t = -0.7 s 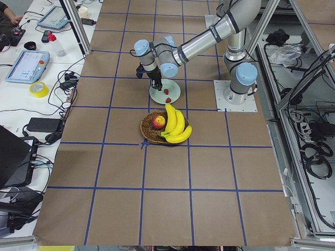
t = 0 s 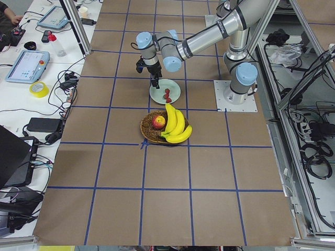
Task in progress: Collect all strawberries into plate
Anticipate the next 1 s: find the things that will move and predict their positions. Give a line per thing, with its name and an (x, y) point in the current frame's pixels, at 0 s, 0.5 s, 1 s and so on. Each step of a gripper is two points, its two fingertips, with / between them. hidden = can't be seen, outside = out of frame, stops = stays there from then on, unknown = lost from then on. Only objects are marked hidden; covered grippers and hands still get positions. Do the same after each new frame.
robot's left gripper: (159, 88)/(161, 78) (153, 71)/(155, 60) (157, 49)/(159, 39)

